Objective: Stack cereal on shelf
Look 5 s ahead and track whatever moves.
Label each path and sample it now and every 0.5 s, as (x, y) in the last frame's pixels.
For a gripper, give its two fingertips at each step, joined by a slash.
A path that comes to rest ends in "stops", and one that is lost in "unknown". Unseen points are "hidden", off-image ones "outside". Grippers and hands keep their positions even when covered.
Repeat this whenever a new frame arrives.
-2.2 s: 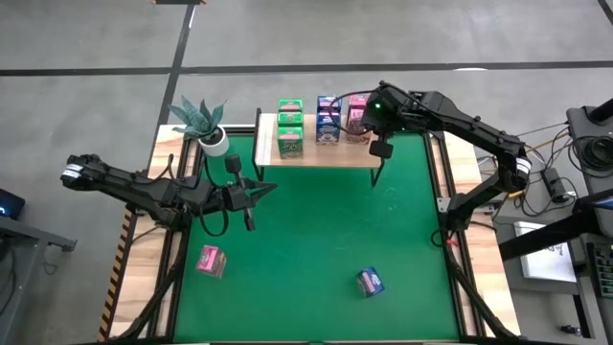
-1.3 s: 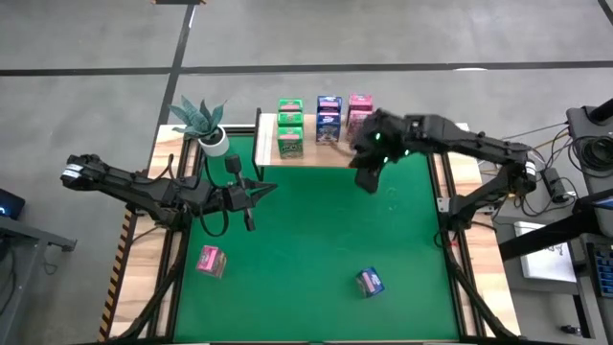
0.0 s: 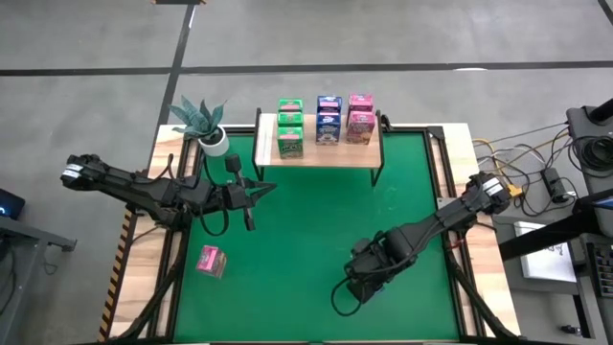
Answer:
blue cereal box: (370, 282) (370, 282) (370, 282) (365, 262) (354, 212) (343, 162) (336, 141) stops
robot's right gripper: (373, 284)/(376, 281) (365, 288)/(380, 275) (366, 284)/(376, 276) (360, 269)/(367, 262) (338, 211)/(343, 202) (337, 162)/(339, 151) (340, 147)/(340, 136) (338, 153)/(338, 142) (336, 151)/(337, 137) (334, 144)/(335, 128) (358, 139)/(359, 132)

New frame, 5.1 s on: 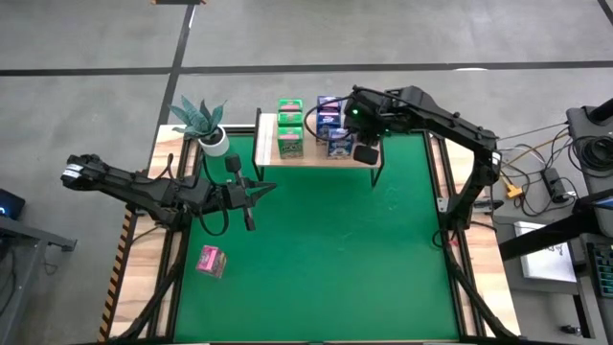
robot's left gripper: (276, 184)/(276, 184) (276, 184)/(276, 184) (276, 184)/(276, 184) (276, 184)/(276, 184) (276, 184)/(276, 184) (276, 184)/(276, 184) (276, 184)/(276, 184) (273, 196)/(273, 196) (239, 239)/(240, 240) (203, 244)/(215, 252) (199, 250)/(214, 258)
robot's right gripper: (360, 135)/(361, 132) (353, 134)/(353, 134) (348, 134)/(348, 134) (344, 134)/(344, 134) (343, 136)/(343, 136) (346, 137)/(346, 137) (338, 166)/(338, 166) (334, 209)/(334, 209) (345, 207)/(345, 207) (356, 210)/(356, 210) (357, 210)/(357, 210)

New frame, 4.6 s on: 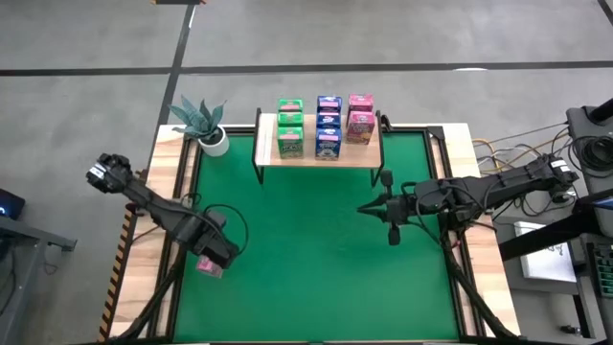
pink cereal box: (211, 262) (211, 262) (211, 262) (211, 262) (210, 261) (210, 261) (210, 261) (229, 259) (262, 256) (300, 224) (336, 181)
robot's left gripper: (202, 244)/(216, 253) (202, 250)/(216, 258) (204, 250)/(217, 258) (204, 250)/(217, 258) (202, 249)/(216, 257) (202, 249)/(215, 257) (202, 249)/(216, 257) (204, 251)/(214, 256) (237, 248)/(245, 256) (294, 217)/(297, 230) (329, 171)/(330, 183)
robot's right gripper: (356, 210)/(356, 210) (357, 210)/(357, 210) (357, 210)/(357, 210) (357, 211)/(357, 210) (357, 211)/(357, 211) (357, 211)/(357, 211) (357, 211)/(357, 211) (358, 211)/(358, 211) (369, 210)/(369, 210) (374, 213)/(374, 213) (384, 216)/(384, 216)

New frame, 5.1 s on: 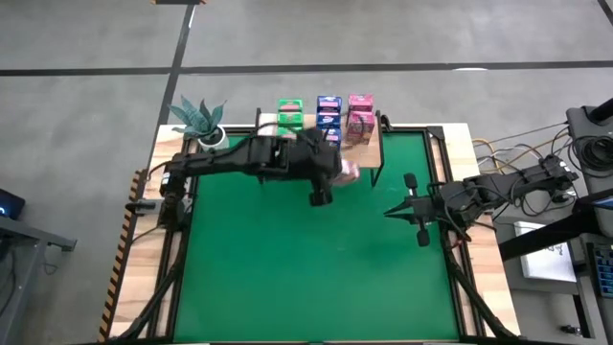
pink cereal box: (343, 172) (359, 149) (363, 149) (364, 149) (356, 148) (357, 147) stops
robot's left gripper: (332, 162)/(334, 175) (347, 138)/(350, 151) (352, 138)/(355, 150) (354, 141)/(357, 152) (355, 139)/(359, 152) (359, 136)/(364, 149) (359, 129)/(365, 143) (355, 134)/(358, 152) (325, 153)/(325, 163) (300, 141)/(300, 142) (296, 132)/(296, 132)
robot's right gripper: (384, 216)/(384, 216) (384, 216)/(384, 216) (384, 216)/(384, 216) (384, 216)/(384, 216) (384, 216)/(384, 216) (384, 216)/(384, 216) (384, 216)/(384, 216) (381, 208)/(381, 208) (369, 187)/(369, 187) (350, 153)/(350, 153) (326, 129)/(326, 129)

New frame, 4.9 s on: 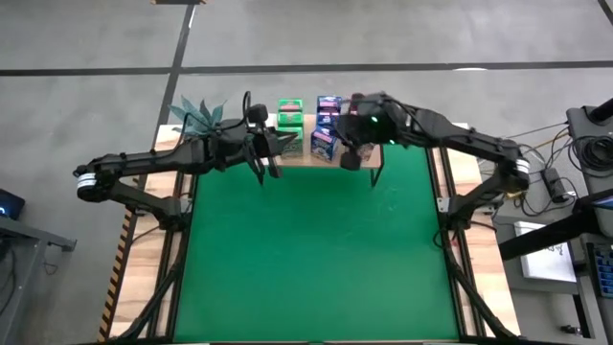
robot's left gripper: (296, 134)/(296, 134) (285, 124)/(285, 124) (278, 126)/(278, 126) stops
robot's right gripper: (330, 134)/(330, 134) (313, 127)/(313, 127) (316, 134)/(316, 134) (319, 132)/(319, 132) (338, 146)/(338, 146) (339, 144)/(339, 144) (341, 140)/(341, 140) (338, 147)/(338, 147) (339, 145)/(339, 145) (340, 141)/(340, 141) (343, 139)/(343, 139)

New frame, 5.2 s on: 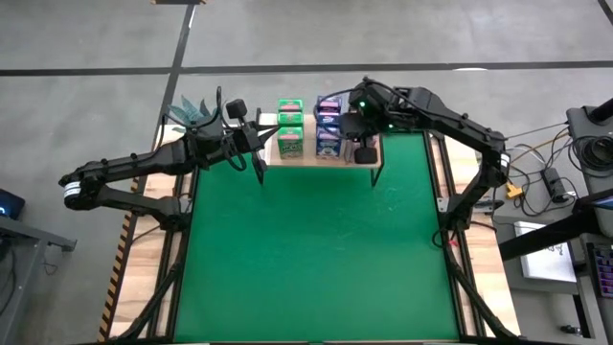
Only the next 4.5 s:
robot's left gripper: (279, 126)/(279, 126) (279, 126)/(279, 126) (279, 125)/(279, 125) (279, 125)/(279, 125) (279, 125)/(279, 125) (277, 151)/(277, 151) (251, 174)/(251, 174) (245, 186)/(245, 186) (239, 189)/(239, 189) (232, 190)/(232, 190)
robot's right gripper: (345, 135)/(345, 135) (346, 129)/(346, 129) (351, 137)/(351, 137) (351, 135)/(351, 135) (352, 132)/(352, 132) (351, 136)/(351, 136) (355, 151)/(355, 151) (364, 165)/(364, 165) (376, 179)/(376, 179) (388, 183)/(388, 183)

